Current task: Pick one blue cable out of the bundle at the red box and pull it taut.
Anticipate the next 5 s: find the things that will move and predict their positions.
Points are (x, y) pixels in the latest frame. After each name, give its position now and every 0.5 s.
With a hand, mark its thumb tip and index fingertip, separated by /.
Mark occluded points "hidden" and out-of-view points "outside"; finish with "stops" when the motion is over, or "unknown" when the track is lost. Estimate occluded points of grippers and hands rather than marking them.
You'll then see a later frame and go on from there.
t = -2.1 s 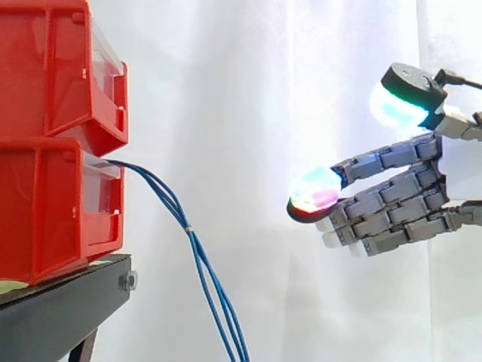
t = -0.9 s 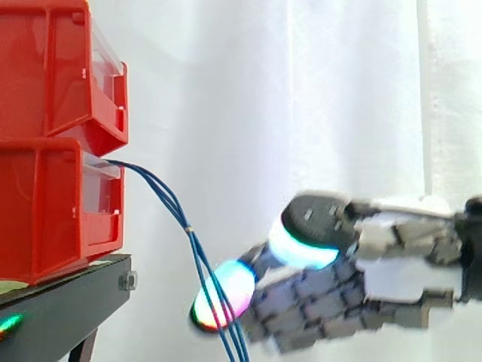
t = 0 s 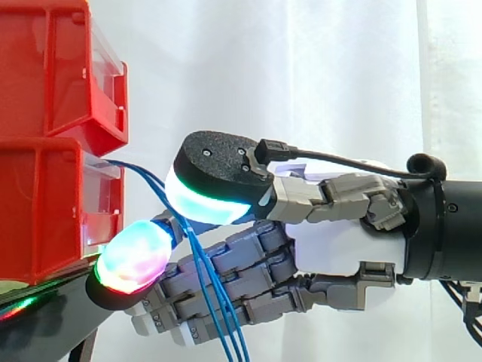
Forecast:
blue cable: (194, 237) (196, 237) (207, 233) (218, 229) (230, 225) (251, 222) (260, 220) (266, 217) (273, 213) (271, 209) (269, 208)
blue cable: (192, 238) (193, 238) (203, 235) (213, 232) (224, 229) (245, 224) (251, 224) (254, 223) (264, 218) (257, 215) (253, 209)
blue cable: (191, 241) (191, 241) (200, 238) (209, 235) (218, 232) (236, 228) (247, 224) (251, 219) (257, 214) (256, 213) (250, 210)
five-fingered robot hand: (174, 189)/(111, 268) (188, 232)/(152, 294) (198, 225)/(161, 276) (209, 218)/(170, 257) (219, 210)/(179, 238) (221, 194)/(194, 231) (224, 195)/(203, 228) (224, 190)/(206, 224) (214, 167)/(209, 217) (228, 179)/(207, 213) (228, 165)/(204, 212)

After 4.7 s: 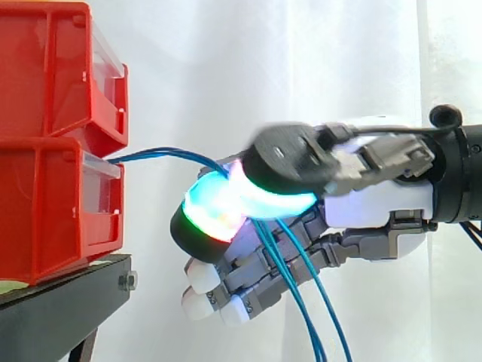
blue cable: (267, 207) (270, 208) (269, 209) (257, 206) (257, 207) (258, 207) (253, 203) (263, 200) (258, 200) (252, 198) (251, 200)
blue cable: (251, 213) (255, 207) (255, 206) (251, 205) (252, 207) (253, 207) (249, 204) (258, 200) (254, 200) (249, 199) (244, 199)
blue cable: (252, 210) (248, 210) (248, 209) (246, 206) (246, 207) (245, 208) (245, 204) (253, 202) (251, 202) (247, 200) (240, 201)
five-fingered robot hand: (239, 190)/(205, 212) (221, 149)/(204, 211) (216, 157)/(206, 212) (230, 183)/(207, 212) (223, 174)/(206, 212) (217, 162)/(205, 211) (228, 171)/(204, 207) (222, 145)/(204, 200) (220, 149)/(205, 201) (227, 160)/(207, 200) (228, 164)/(197, 197)

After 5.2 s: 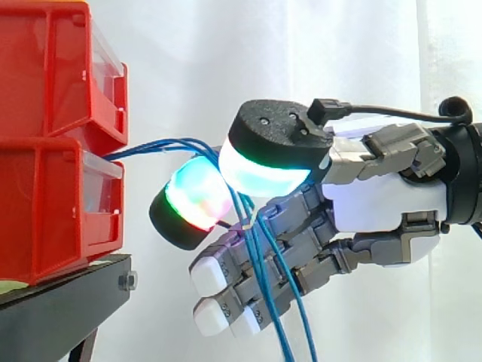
blue cable: (251, 202) (245, 206) (251, 212) (255, 214) (254, 212) (255, 213) (258, 216) (259, 218) (264, 219) (261, 221) (257, 222)
blue cable: (241, 201) (233, 205) (231, 210) (232, 211) (235, 210) (234, 211) (231, 216) (231, 218) (237, 215) (235, 215) (232, 214)
blue cable: (235, 203) (232, 203) (230, 205) (231, 206) (234, 206) (234, 207) (232, 210) (235, 210) (237, 214) (222, 222) (207, 229)
five-fingered robot hand: (227, 167)/(190, 196) (233, 192)/(190, 207) (229, 183)/(188, 212) (229, 178)/(191, 212) (236, 191)/(197, 211) (241, 203)/(201, 216) (242, 211)/(204, 228) (237, 194)/(206, 229) (227, 181)/(212, 230) (226, 184)/(213, 233) (225, 187)/(214, 237)

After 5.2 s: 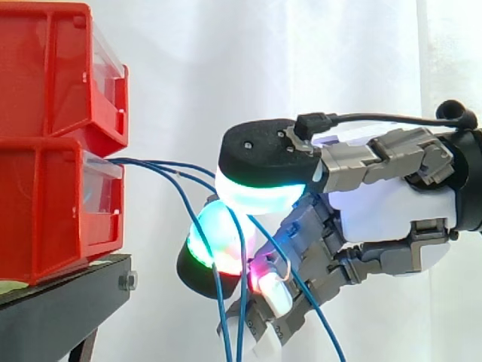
blue cable: (256, 223) (257, 223) (264, 222) (281, 218) (280, 215) (273, 216) (265, 220) (273, 220) (292, 217) (319, 182) (337, 169)
blue cable: (231, 213) (234, 215) (238, 215) (219, 221) (189, 230) (194, 228) (187, 228) (189, 228) (196, 228) stops
blue cable: (201, 232) (200, 232) (191, 234) (176, 234) (182, 231) (172, 237) (172, 237) (174, 237) (178, 237) (178, 237) (173, 235)
five-fingered robot hand: (224, 189)/(214, 238) (223, 184)/(217, 240) (227, 185)/(222, 239) (235, 175)/(230, 230) (227, 152)/(228, 224) (230, 167)/(225, 229) (223, 155)/(212, 239) (232, 154)/(220, 240) (253, 160)/(242, 235) (267, 134)/(260, 192) (267, 107)/(262, 170)

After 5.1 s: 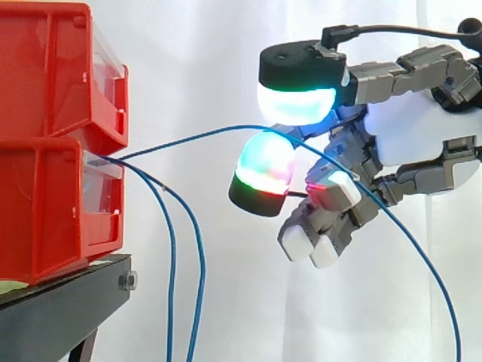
blue cable: (340, 167) (336, 160) (338, 157) (339, 157) (337, 142) (334, 126) (328, 108) (322, 90) (342, 92) (346, 87) (339, 77)
blue cable: (172, 235) (175, 235) (174, 235) (174, 235) (174, 235) (173, 235) (170, 235) (168, 235) (166, 235) (164, 235) (162, 235)
five-fingered robot hand: (267, 102)/(263, 166) (271, 112)/(262, 162) (264, 92)/(271, 156) (273, 120)/(273, 158) (278, 109)/(266, 146) (281, 93)/(264, 135) (284, 69)/(270, 124) (286, 46)/(276, 114) (281, 51)/(282, 108) (281, 49)/(282, 101) (282, 43)/(281, 93)

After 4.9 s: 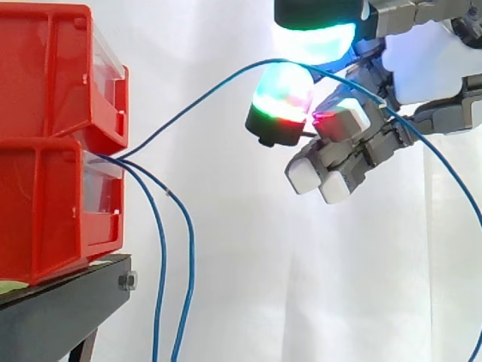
blue cable: (346, 81) (316, 67) (319, 86) (341, 122) (328, 109) (309, 92) (301, 82) (296, 76) (296, 77) (294, 73) (291, 68)
blue cable: (191, 229) (190, 229) (190, 229) (189, 228) (191, 228) (190, 228) (187, 228) (183, 228) (182, 228) (179, 228) (175, 228)
blue cable: (162, 235) (162, 235) (160, 235) (157, 235) (157, 235) (157, 235) (156, 235) (153, 235) (152, 235) (150, 235) (147, 235)
five-fingered robot hand: (282, 44)/(282, 94) (284, 41)/(282, 93) (301, 61)/(287, 106) (324, 95)/(290, 125) (318, 82)/(289, 123) (318, 59)/(292, 122) (308, 48)/(298, 114) (296, 50)/(304, 105) (297, 55)/(306, 106) (299, 48)/(309, 100) (301, 36)/(312, 90)

